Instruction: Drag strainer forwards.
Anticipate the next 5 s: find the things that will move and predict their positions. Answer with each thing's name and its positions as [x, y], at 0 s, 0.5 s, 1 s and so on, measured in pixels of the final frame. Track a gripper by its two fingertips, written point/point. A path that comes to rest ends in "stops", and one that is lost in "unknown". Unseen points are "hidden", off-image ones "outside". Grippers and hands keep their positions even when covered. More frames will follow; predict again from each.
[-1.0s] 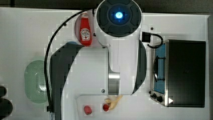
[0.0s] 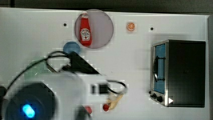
green oval strainer: [40, 82] [40, 82] [40, 82] [40, 82] [40, 81] [40, 80] [41, 72] [41, 64] [42, 56] [43, 48] [42, 43]
gripper: [92, 89]/[74, 73] [56, 89]/[42, 77] [43, 88]/[33, 75] [50, 82]/[45, 69] [46, 84]/[44, 71] [43, 77]/[40, 63] [46, 71]/[44, 57] [44, 63]/[42, 50] [42, 54]/[41, 41] [42, 45]/[42, 32] [41, 38]/[40, 24]

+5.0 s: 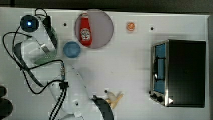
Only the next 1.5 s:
gripper: [41, 39]/[40, 25] [44, 41]/[44, 27] [54, 40]/[49, 23] [94, 33]/[84, 13]

